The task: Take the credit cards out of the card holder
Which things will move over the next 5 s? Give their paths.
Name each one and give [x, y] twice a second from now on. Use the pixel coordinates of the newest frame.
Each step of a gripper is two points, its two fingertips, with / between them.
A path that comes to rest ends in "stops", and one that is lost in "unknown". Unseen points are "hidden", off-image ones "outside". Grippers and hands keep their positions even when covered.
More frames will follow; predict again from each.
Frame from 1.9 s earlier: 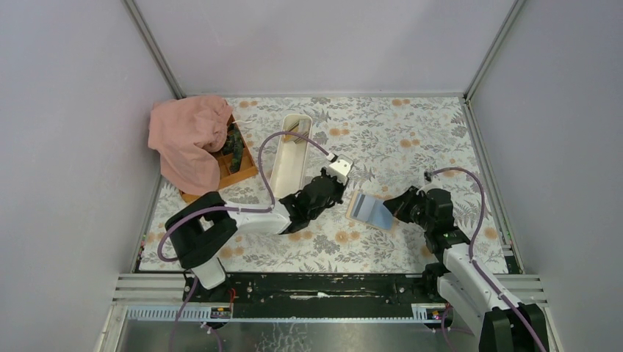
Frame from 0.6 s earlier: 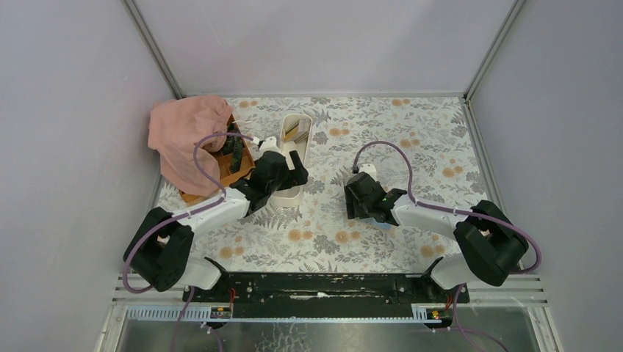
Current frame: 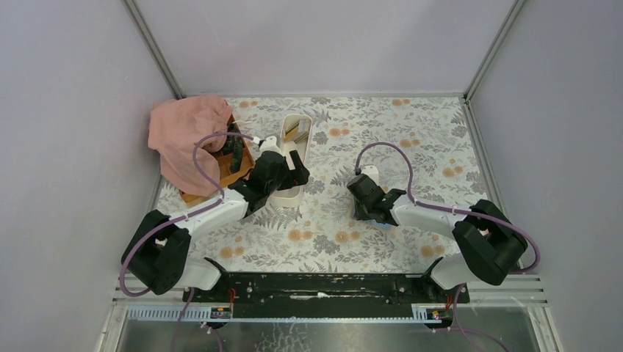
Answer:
robot's left gripper: [288, 178]/[310, 173] [290, 178]/[311, 174] [291, 179]/[312, 175] [292, 181]/[313, 177] [293, 182]/[314, 179] [293, 183]/[314, 180] [294, 184]/[315, 181] [333, 190]/[344, 192] [366, 208]/[366, 208] [376, 215]/[376, 215] [379, 213]/[379, 213]
robot's right gripper: [360, 212]/[367, 211] [354, 213]/[371, 210] [345, 214]/[365, 210] [345, 214]/[363, 210] [347, 213]/[354, 211] [351, 211]/[351, 211] [356, 212]/[356, 212] [369, 214]/[369, 214] [376, 215]/[376, 215] [383, 212]/[395, 214] [393, 215]/[393, 215]

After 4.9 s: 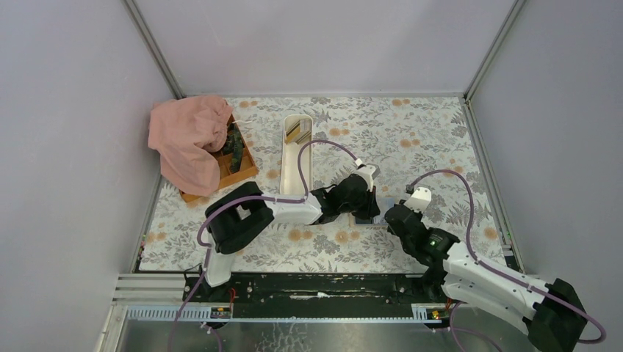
silver-white credit card: hidden hidden [375, 210] [375, 210] [375, 210] [375, 210] [375, 210] [375, 210] [374, 210] [365, 206] [366, 199]
robot's left gripper: [380, 213]/[380, 213] [359, 216]/[371, 220] [366, 211]/[378, 214] [369, 211]/[377, 212] [369, 212]/[378, 212] [372, 212]/[376, 212] [369, 210]/[373, 210] [369, 210]/[371, 210] [368, 211]/[368, 211] [358, 206]/[358, 206] [358, 194]/[358, 194]
robot's right gripper: [395, 215]/[395, 215] [383, 210]/[383, 210] [387, 216]/[387, 216] stops

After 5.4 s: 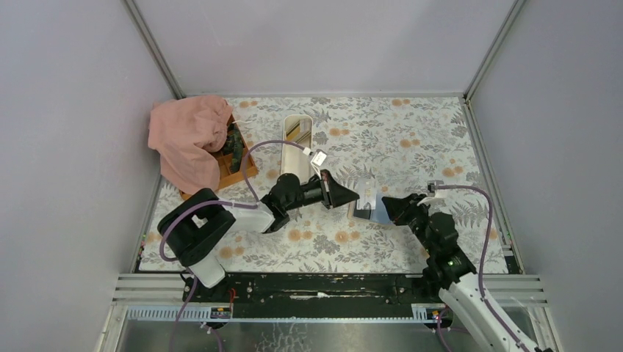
silver-white credit card: [366, 194] [364, 189] [358, 184] [356, 183] [360, 187] [360, 190] [357, 196] [353, 199] [347, 182] [326, 144] [299, 129]
robot's left gripper: [359, 195]/[359, 195] [357, 191]/[357, 191] [345, 180]/[345, 180] [347, 182]/[347, 182] [352, 188]/[352, 188] [353, 188]/[353, 188] [354, 189]/[354, 191] [351, 188]/[351, 188] [346, 179]/[346, 179] [327, 125]/[327, 125] [293, 114]/[293, 114]
robot's right gripper: [383, 198]/[386, 198] [369, 201]/[374, 200] [373, 199]/[378, 197] [365, 202]/[372, 198] [367, 198]/[368, 197] [367, 199]/[367, 199] [363, 206]/[363, 206] [361, 209]/[361, 209] [364, 206]/[367, 203] [372, 206]/[376, 205] [370, 208]/[374, 207]

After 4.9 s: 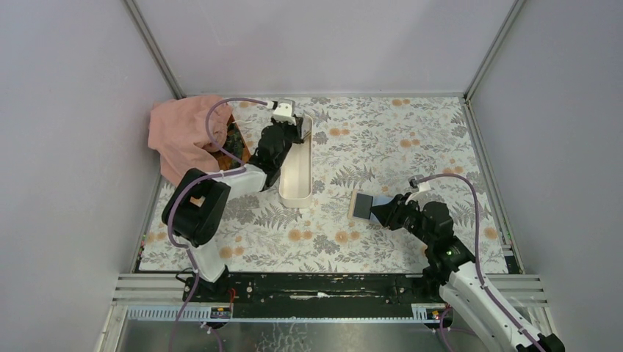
robot's left gripper: [301, 117]/[301, 117] [287, 121]/[287, 121] [289, 109]/[289, 109] [285, 112]/[289, 113] [287, 111]/[297, 113] [323, 119]/[336, 123] [347, 189]/[347, 189] [357, 212]/[357, 212] [355, 217]/[355, 217] stops

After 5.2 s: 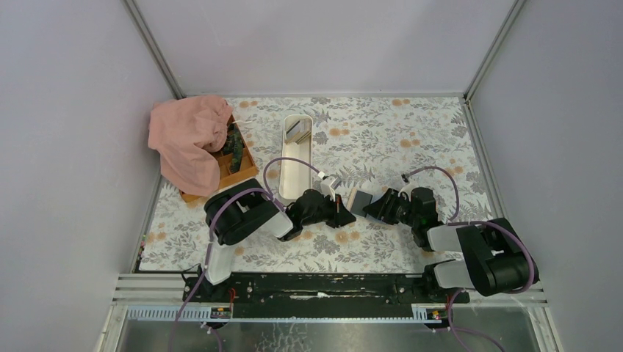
robot's left gripper: [356, 218]/[356, 218] [357, 200]/[357, 200] [359, 199]/[359, 199] [360, 199]/[360, 199] [360, 199]/[360, 199] [360, 200]/[360, 200] [359, 201]/[359, 201] [351, 198]/[351, 198] [347, 196]/[347, 196] [352, 196]/[352, 196] [354, 199]/[354, 199]
robot's right gripper: [364, 208]/[369, 209] [368, 209]/[370, 210] [370, 208]/[372, 209] [373, 204]/[379, 207] [368, 201]/[374, 204] [363, 202]/[368, 205] [362, 201]/[366, 204] [362, 200]/[366, 203] [361, 198]/[365, 201] [359, 196]/[363, 200] [359, 192]/[362, 195]

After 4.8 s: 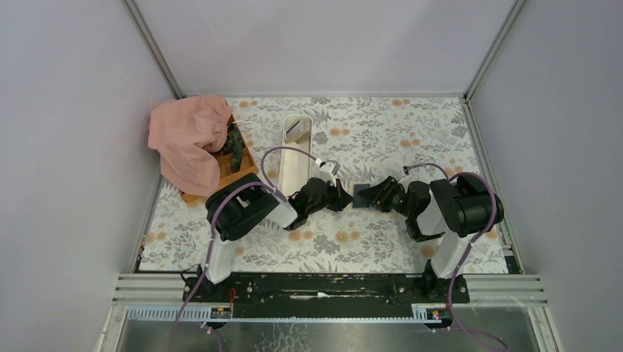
black credit card: [361, 195] [364, 196] [368, 197] [373, 197] [382, 194] [370, 198] [368, 201] [366, 204] [364, 201] [353, 187] [320, 150]
robot's left gripper: [354, 199]/[354, 199] [354, 201]/[354, 201] [353, 201]/[353, 201] [353, 201]/[353, 201] [357, 207]/[363, 209] [359, 201]/[361, 202] [361, 202]/[362, 203] [360, 193]/[360, 194] [358, 191]/[358, 191] [345, 169]/[345, 169] [311, 125]/[311, 125]
robot's right gripper: [358, 191]/[362, 195] [361, 193]/[364, 195] [367, 193]/[370, 195] [373, 197]/[373, 197] [382, 194]/[382, 194] [371, 198]/[371, 198] [369, 201]/[369, 201] [366, 203]/[366, 203] [365, 205]/[365, 205] [370, 199]/[378, 199] [372, 205]/[380, 207]

